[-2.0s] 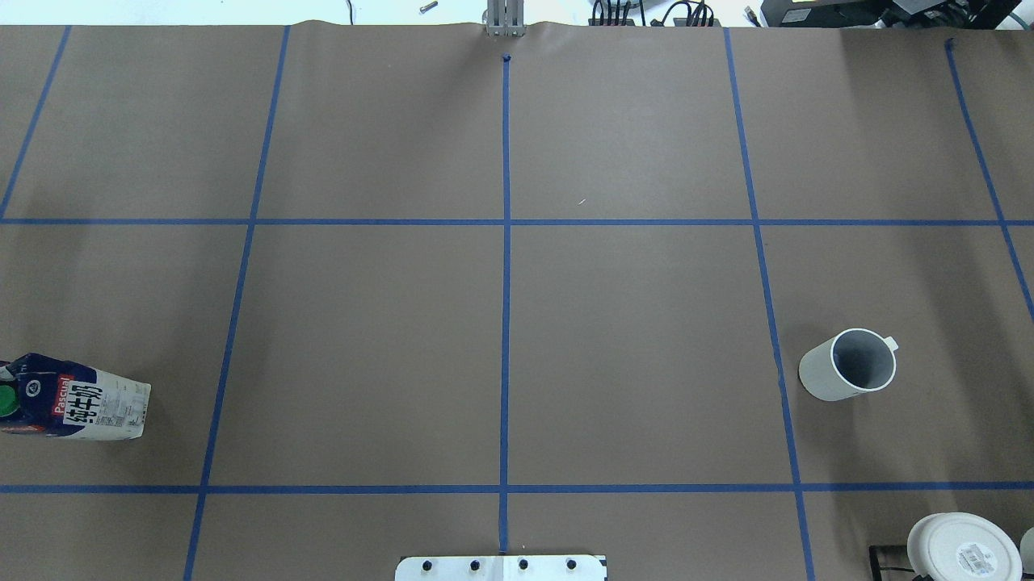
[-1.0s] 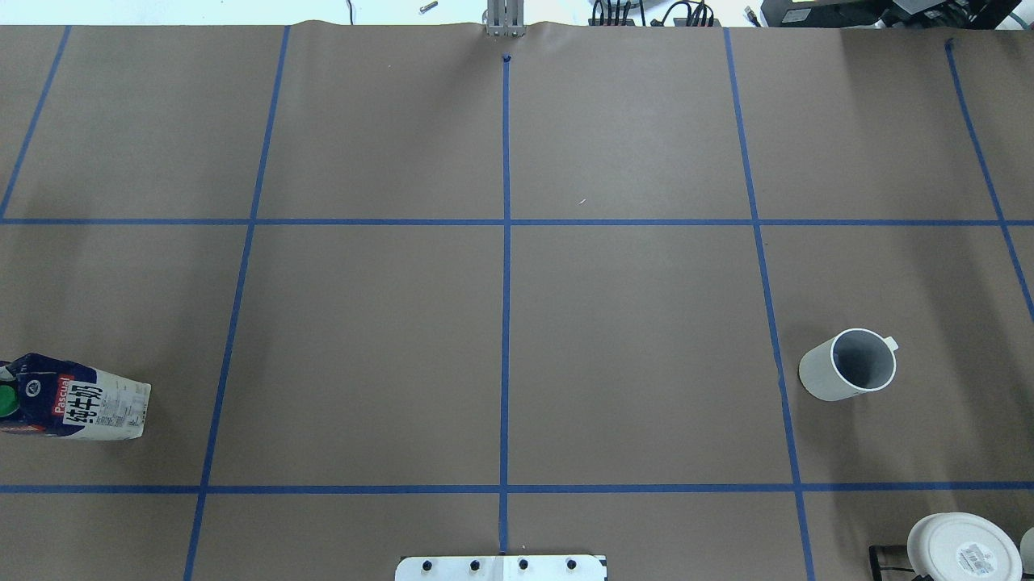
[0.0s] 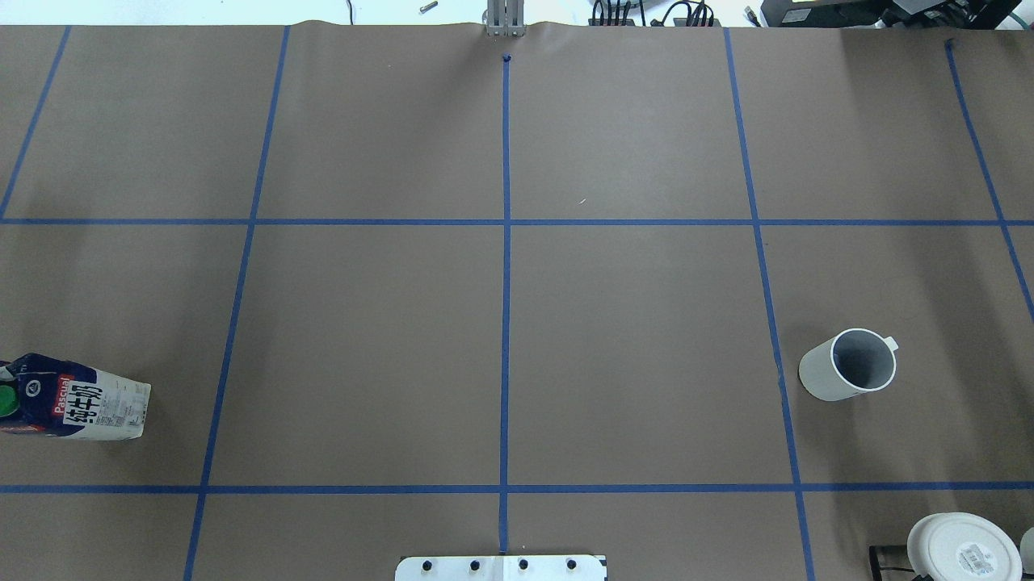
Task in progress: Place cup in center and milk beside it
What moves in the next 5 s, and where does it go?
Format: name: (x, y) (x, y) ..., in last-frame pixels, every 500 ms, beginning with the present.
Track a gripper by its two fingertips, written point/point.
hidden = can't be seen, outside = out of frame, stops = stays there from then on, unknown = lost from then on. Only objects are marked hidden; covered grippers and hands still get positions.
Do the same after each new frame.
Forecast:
white mug: (848, 365) (848, 365) (848, 365) (848, 365) (848, 365) (848, 365) (848, 365) (848, 365) (829, 360) (795, 328) (668, 227)
robot's right gripper: outside outside outside (922, 211)/(976, 202) (889, 291)/(944, 283) (875, 341)/(933, 336) (873, 369)/(931, 363) (860, 375)/(917, 369) (837, 372)/(861, 371) (829, 329)/(832, 329) (708, 230)/(711, 230)

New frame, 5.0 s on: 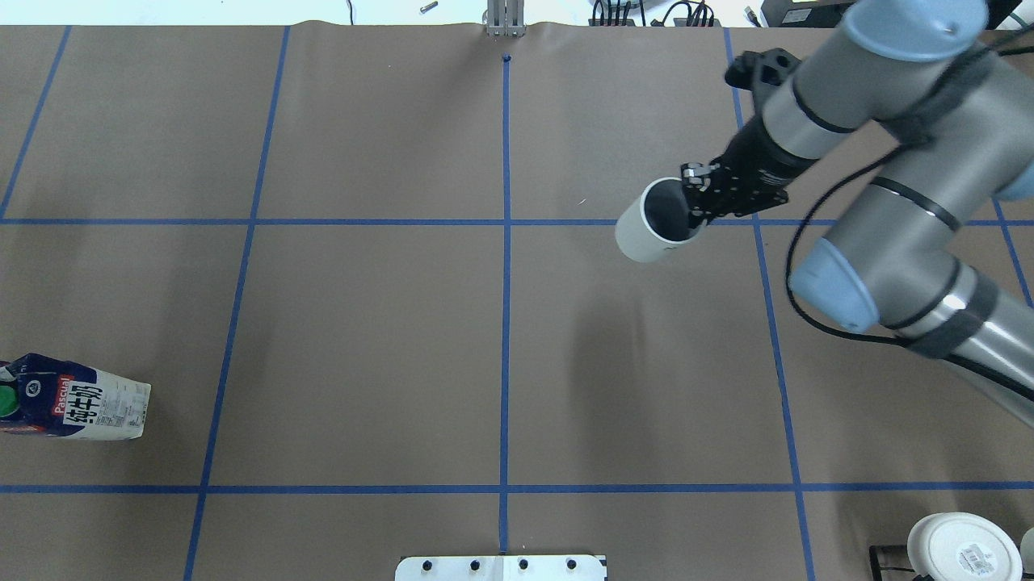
white mug: (659, 220) (569, 207) (524, 205) (530, 208) stops
robot's left gripper: outside outside outside outside outside outside outside outside/(41, 330) outside/(45, 374) outside/(54, 382) outside/(69, 385)
robot's right gripper: (698, 226)/(701, 227) (584, 204)/(587, 205) (552, 203)/(555, 203) (554, 210)/(560, 210) (523, 195)/(566, 196) (574, 136)/(636, 145) (676, 140)/(737, 150) (713, 156)/(774, 164) (717, 161)/(777, 168) stops

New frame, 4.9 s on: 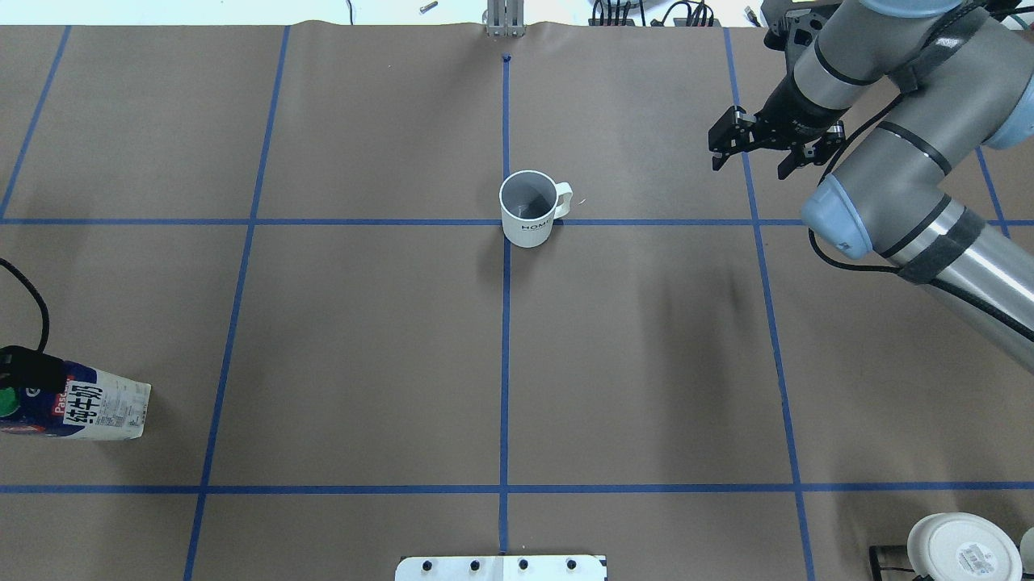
blue and white milk carton: (73, 399) (73, 399) (79, 390) (97, 363) (126, 331) (260, 238) (368, 175) (432, 190) (456, 199) stops
robot's left gripper: outside/(65, 383) outside/(73, 389) (17, 393)/(56, 393) (15, 377)/(51, 376) (86, 320)/(121, 318) (234, 214)/(268, 213) (348, 151)/(380, 151) (417, 172)/(447, 173) (440, 189)/(469, 191) (445, 186)/(479, 187) (428, 161)/(495, 158)
robot's right gripper: (717, 167)/(777, 174) (715, 171)/(776, 178) (713, 172)/(773, 179) (712, 172)/(772, 179) (712, 172)/(772, 179) (716, 175)/(776, 182) (720, 178)/(779, 185) (720, 178)/(779, 185) (719, 178)/(779, 184) (719, 179)/(779, 185) (729, 192)/(787, 198)

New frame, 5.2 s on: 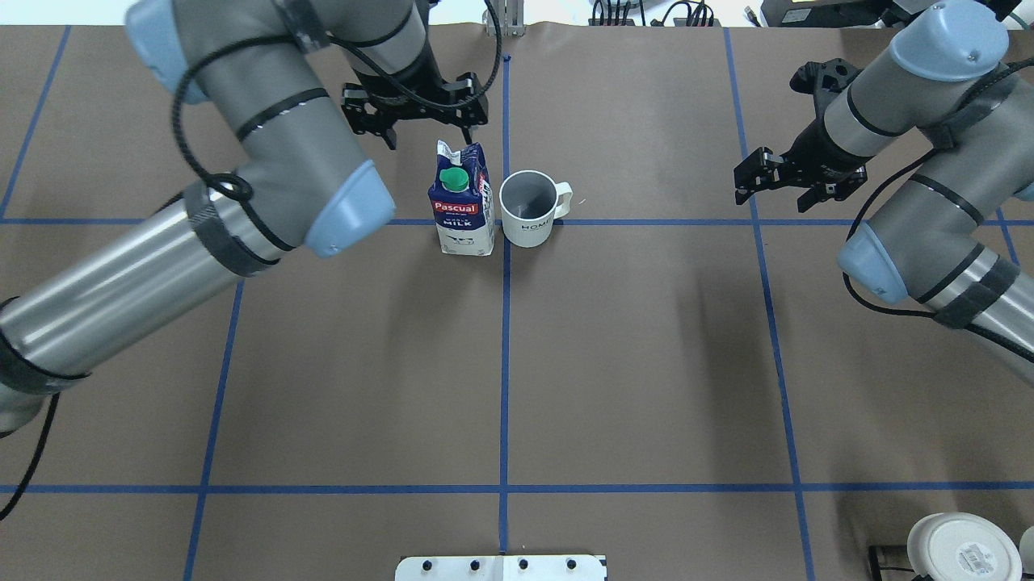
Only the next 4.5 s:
robot's left gripper: (399, 145)/(467, 141) (192, 101)/(263, 104) outside/(32, 140) outside outside outside stops
robot's right gripper: (739, 199)/(797, 205) (795, 176)/(854, 184) (936, 144)/(1002, 141) outside outside outside outside stops

